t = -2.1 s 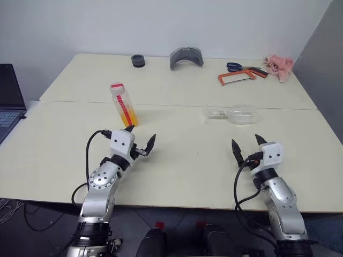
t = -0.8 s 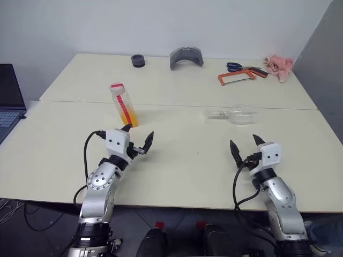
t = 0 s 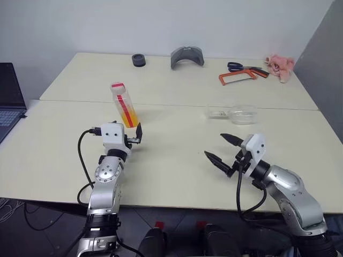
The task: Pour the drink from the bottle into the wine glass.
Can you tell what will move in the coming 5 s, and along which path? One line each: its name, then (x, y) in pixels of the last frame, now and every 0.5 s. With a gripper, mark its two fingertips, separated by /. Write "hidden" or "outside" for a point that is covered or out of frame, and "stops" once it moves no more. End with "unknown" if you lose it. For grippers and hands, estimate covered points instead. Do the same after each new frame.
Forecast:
clear bottle of orange drink: (124, 105) (124, 105) (124, 105) (124, 105) (124, 105) (125, 105) (135, 107) (179, 120) (204, 134) (203, 137) (200, 138)
bottle cap with red stripe: (117, 87) (117, 87) (117, 87) (117, 87) (117, 87) (118, 87) (131, 89) (179, 102) (208, 119) (206, 123) (203, 124)
left gripper: (115, 121)/(140, 123) (111, 113)/(137, 112) (111, 107)/(136, 106) (110, 101)/(135, 99) (110, 92)/(136, 91) (112, 92)/(134, 91) (127, 94)/(141, 94) (178, 106)/(191, 112) (215, 125)/(220, 134) (213, 129)/(216, 139) (212, 130)/(215, 140)
right gripper: (204, 151)/(220, 134) (194, 157)/(208, 136) (190, 147)/(205, 127) (188, 141)/(203, 121) (189, 138)/(204, 119) (189, 137)/(204, 119) (192, 136)/(208, 118) (203, 133)/(221, 113) (195, 127)/(213, 109) (194, 124)/(207, 112) (194, 130)/(199, 114)

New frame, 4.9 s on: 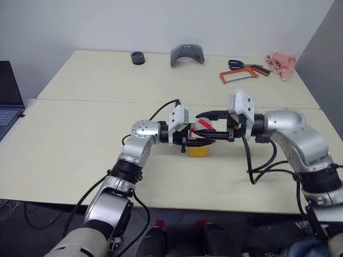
bottle cap with red stripe: (204, 125) (200, 120) (203, 119) (203, 120) (203, 123) (199, 119) (200, 120) stops
right gripper: (193, 132)/(196, 117) (199, 125)/(213, 103) (193, 121)/(212, 105) (192, 123)/(203, 111) (193, 132)/(196, 115) (194, 120)/(212, 105) (189, 125)/(207, 111) (190, 124)/(208, 110) (191, 127)/(200, 114) (198, 132)/(201, 107) (188, 121)/(206, 100)

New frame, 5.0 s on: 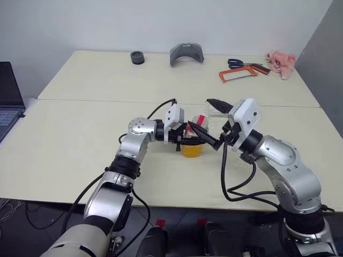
right gripper: (188, 121)/(206, 100) (193, 123)/(212, 103) (195, 123)/(214, 103) (202, 126)/(221, 107) (200, 125)/(219, 109) (196, 130)/(209, 113) (195, 134)/(202, 115) (193, 141)/(197, 116) (196, 142)/(204, 115) (197, 138)/(207, 112) (196, 131)/(208, 107)

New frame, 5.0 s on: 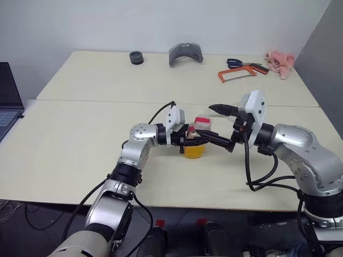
clear bottle of orange drink: (198, 138) (198, 138) (197, 138) (199, 139) (197, 135) (160, 104) (129, 101) (126, 102) (124, 103) stops
bottle cap with red stripe: (203, 122) (203, 122) (202, 120) (224, 115) (250, 159) (248, 160) hidden hidden hidden hidden (248, 160)
left gripper: (210, 130)/(213, 139) (210, 130)/(213, 139) (209, 129)/(212, 138) (211, 131)/(214, 141) (207, 126)/(212, 135) (157, 92)/(172, 96) (121, 88)/(137, 88) (118, 89)/(134, 89) (114, 102)/(137, 105) (115, 118)/(137, 124) (129, 134)/(148, 143)
right gripper: (196, 131)/(208, 107) (195, 127)/(204, 111) (194, 125)/(202, 111) (216, 119)/(227, 108) (243, 158)/(254, 155) (225, 146)/(241, 127) (177, 134)/(191, 115) (173, 134)/(187, 115) (180, 141)/(195, 125) (188, 149)/(204, 137) (194, 137)/(211, 137)

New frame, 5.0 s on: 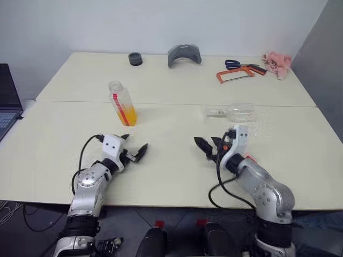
clear bottle of orange drink: (122, 104) (122, 105) (119, 105) (118, 105) (117, 105) (117, 105) (114, 107) (115, 106) (117, 105) stops
clear wine glass: (230, 112) (230, 112) (228, 111) (227, 111) (226, 110) (224, 96) (206, 109) (193, 110) (181, 111) stops
left gripper: (129, 134)/(148, 143) (154, 127)/(168, 143) (163, 124)/(176, 142) (163, 126)/(175, 144) (163, 126)/(174, 145) (165, 126)/(176, 146) (163, 128)/(176, 146) (155, 124)/(169, 141) (146, 120)/(161, 136) (146, 112)/(163, 128) (137, 121)/(156, 135)
right gripper: (194, 137)/(211, 137) (212, 116)/(220, 134) (212, 102)/(218, 120) (211, 102)/(215, 116) (216, 105)/(218, 113) (213, 101)/(215, 107) (199, 117)/(206, 116) (185, 120)/(195, 118) (171, 122)/(183, 119) (169, 130)/(185, 118) (183, 147)/(196, 131)

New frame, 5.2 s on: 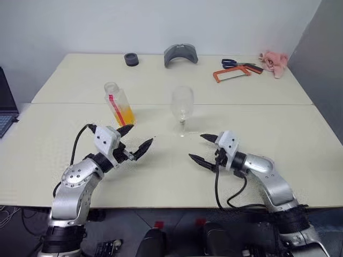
clear bottle of orange drink: (120, 105) (124, 104) (124, 104) (125, 104) (125, 103) (133, 97) (152, 82) (158, 77) (162, 72) (163, 69) (164, 67)
left gripper: (134, 125)/(153, 138) (109, 124)/(131, 130) (109, 112)/(131, 117) (112, 105)/(132, 110) (116, 100)/(132, 103) (126, 93)/(141, 97) (145, 76)/(159, 86) (159, 67)/(165, 79) (167, 62)/(168, 74) (169, 61)/(169, 72) (170, 60)/(169, 71)
right gripper: (189, 154)/(200, 135) (184, 163)/(194, 138) (180, 159)/(191, 133) (179, 157)/(190, 131) (179, 155)/(190, 129) (182, 148)/(194, 122) (189, 133)/(206, 111) (191, 124)/(209, 105) (192, 119)/(211, 102) stops

